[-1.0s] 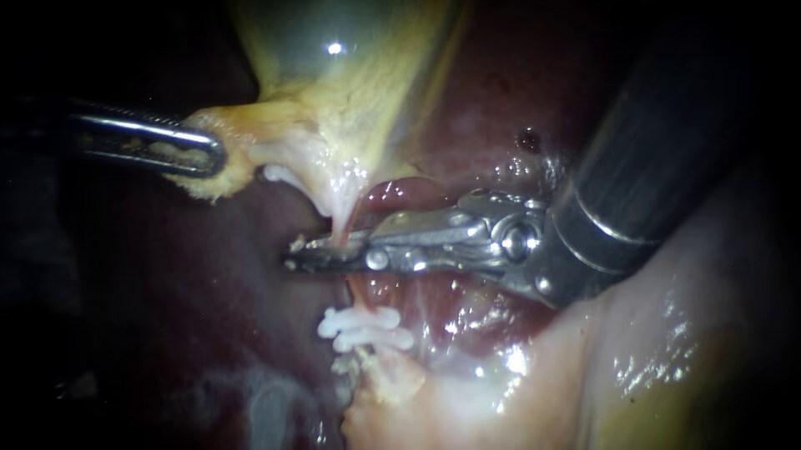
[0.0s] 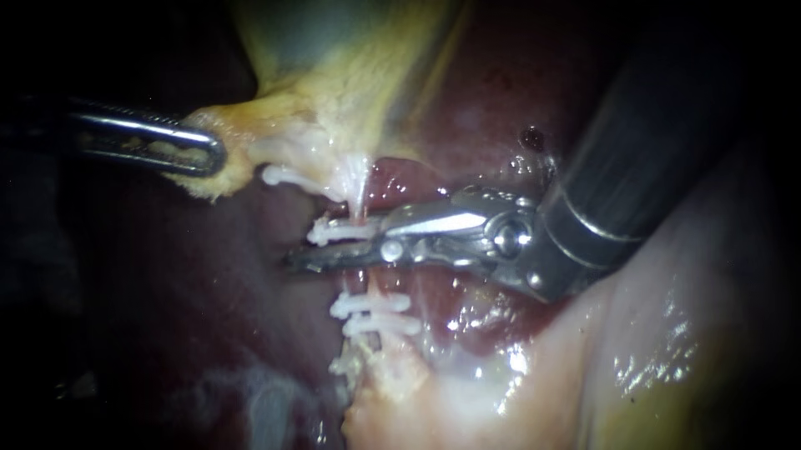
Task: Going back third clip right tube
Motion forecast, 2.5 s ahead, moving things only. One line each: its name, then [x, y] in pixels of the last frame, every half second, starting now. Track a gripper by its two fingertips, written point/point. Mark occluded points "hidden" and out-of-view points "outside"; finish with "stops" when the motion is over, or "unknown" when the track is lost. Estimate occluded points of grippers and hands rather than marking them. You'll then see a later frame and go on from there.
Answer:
white surgical clip: [348, 231] [353, 219] [360, 220] stops
right gripper: [313, 229]/[284, 262] [323, 210]/[301, 259] [352, 202]/[338, 256] [396, 206]/[388, 275] [435, 208]/[432, 284] [472, 209]/[474, 290]

